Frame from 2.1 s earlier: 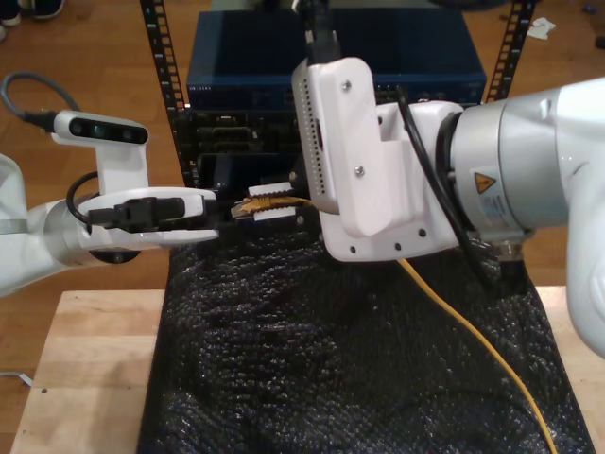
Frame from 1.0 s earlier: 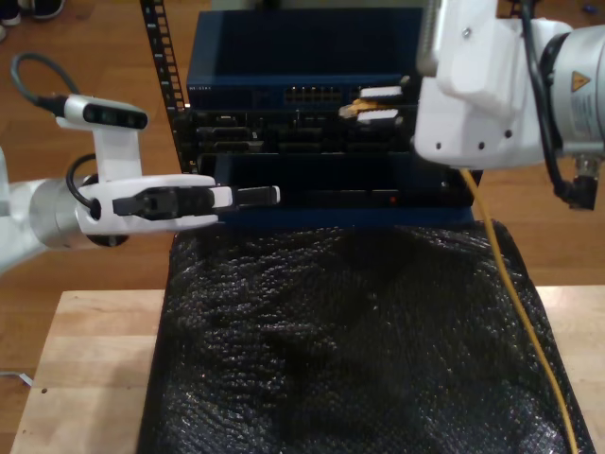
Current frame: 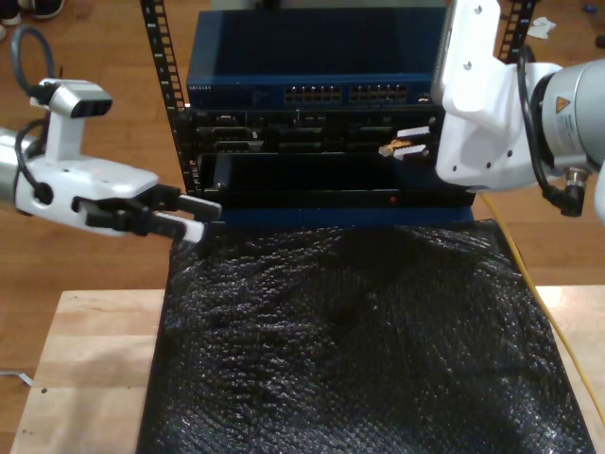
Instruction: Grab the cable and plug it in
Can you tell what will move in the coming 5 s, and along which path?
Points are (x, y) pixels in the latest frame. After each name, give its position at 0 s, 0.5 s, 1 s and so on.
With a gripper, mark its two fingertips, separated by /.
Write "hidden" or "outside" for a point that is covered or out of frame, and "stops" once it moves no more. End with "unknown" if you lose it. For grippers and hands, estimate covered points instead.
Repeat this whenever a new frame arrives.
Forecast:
yellow ethernet cable: (513, 250) (510, 259) (509, 265) (509, 265) (509, 266) (510, 266) (511, 268) (513, 269) (513, 270) (513, 270) (521, 260)
robot's left gripper: (211, 216)/(193, 233) (154, 259)/(142, 292) (82, 289)/(61, 340) outside outside outside outside outside outside outside outside
robot's right gripper: (410, 154)/(412, 145) (409, 167)/(410, 158) (407, 171)/(409, 162) (407, 172)/(409, 163) (407, 175)/(408, 166) (411, 173)/(413, 164) (415, 177)/(417, 169) (416, 182)/(418, 174) (419, 182)/(421, 174) (419, 183)/(421, 175) (437, 163)/(439, 155)

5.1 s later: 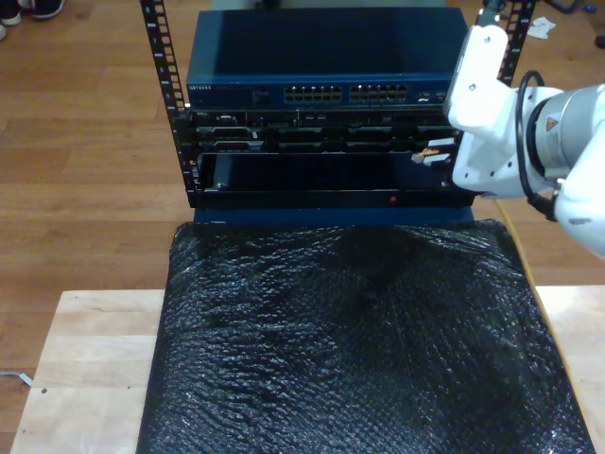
yellow ethernet cable: (523, 257) (511, 246) (505, 245) (510, 260) hidden hidden hidden hidden hidden hidden hidden
robot's right gripper: (441, 161)/(444, 153) (416, 144)/(417, 135) (389, 116)/(390, 108) (406, 144)/(407, 136) (384, 135)/(385, 128) (383, 123)/(383, 116) (379, 124)/(379, 117) (381, 129)/(381, 122) (386, 137)/(386, 130) (386, 110)/(385, 103) (396, 97)/(395, 90)

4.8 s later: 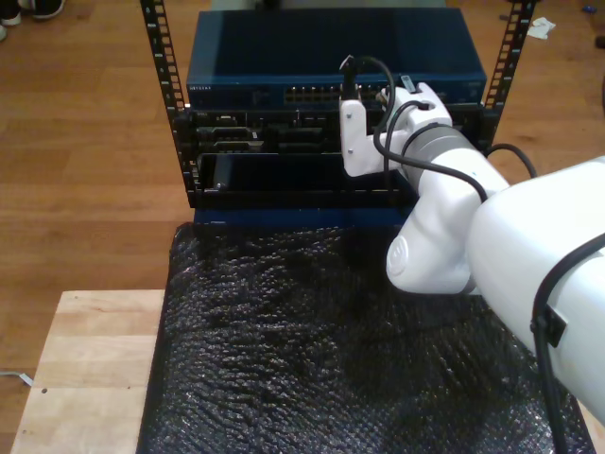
robot's right gripper: (395, 104)/(395, 97) (394, 90)/(394, 84) (397, 90)/(397, 83) (403, 101)/(403, 95) (408, 97)/(409, 91) (421, 99)/(421, 93) (425, 100)/(425, 94) (417, 99)/(418, 94) (416, 105)/(417, 99) (413, 109)/(414, 104) (410, 109)/(411, 103)

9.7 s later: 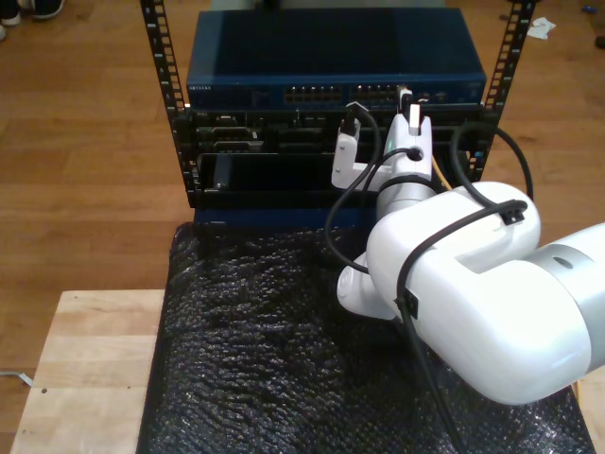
robot's right gripper: (407, 105)/(408, 100) (407, 102)/(408, 96) (404, 98)/(405, 92) (406, 99)/(407, 94) (405, 102)/(407, 97) (400, 116)/(402, 105) (394, 115)/(399, 95) (404, 115)/(412, 85) (461, 118)/(470, 63) (539, 163)/(536, 104) outside

